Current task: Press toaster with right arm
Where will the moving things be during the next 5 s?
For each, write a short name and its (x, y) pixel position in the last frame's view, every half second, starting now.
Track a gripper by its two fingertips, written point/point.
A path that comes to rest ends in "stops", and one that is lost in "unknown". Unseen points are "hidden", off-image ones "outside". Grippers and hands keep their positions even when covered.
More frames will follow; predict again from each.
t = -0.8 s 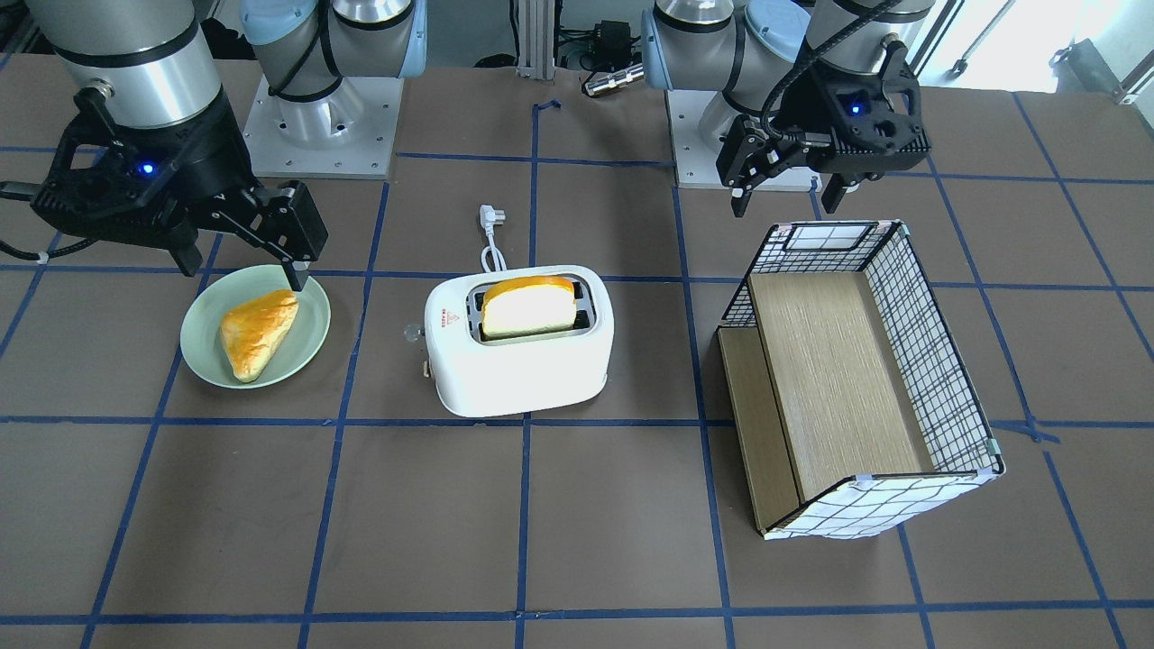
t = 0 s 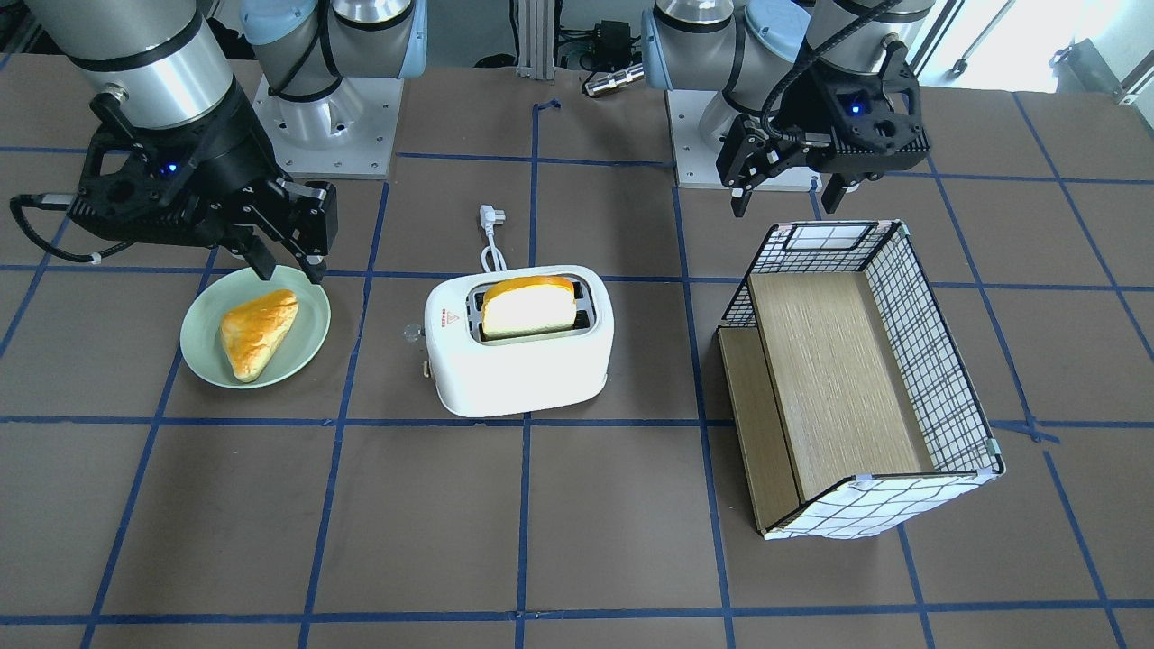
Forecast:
robot's right gripper: (327, 279)/(271, 275) (331, 281)/(331, 281) (372, 288)/(371, 288) (397, 291)/(397, 291) (411, 314)/(411, 315) (415, 328)/(415, 328) (415, 333)/(415, 333) (417, 344)/(416, 344) (417, 352)/(417, 352) (412, 350)/(412, 350) (373, 344)/(372, 344)

